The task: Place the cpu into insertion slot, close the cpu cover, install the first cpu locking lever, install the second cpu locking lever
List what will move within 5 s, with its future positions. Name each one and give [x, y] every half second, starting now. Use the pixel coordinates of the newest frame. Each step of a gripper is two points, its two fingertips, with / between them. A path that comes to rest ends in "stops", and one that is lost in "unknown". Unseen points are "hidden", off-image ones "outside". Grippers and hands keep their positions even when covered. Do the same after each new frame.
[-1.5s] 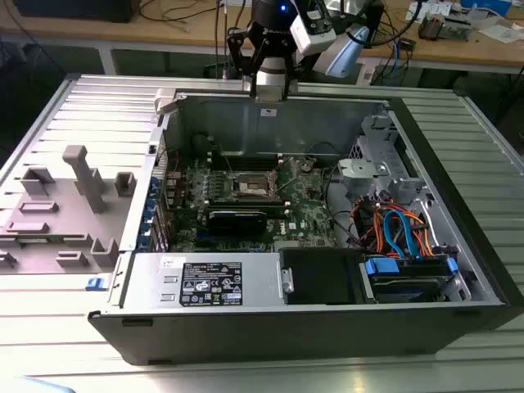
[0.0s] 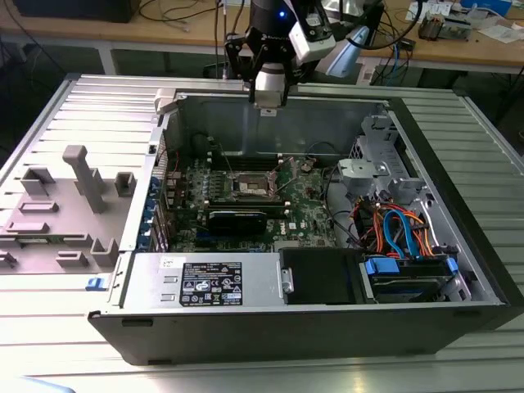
gripper: [281, 104]/[253, 102] [280, 106]/[253, 104] [280, 107]/[253, 105] [280, 108]/[253, 107] [280, 110]/[253, 108] [280, 111]/[253, 109] [280, 112]/[253, 111] stops

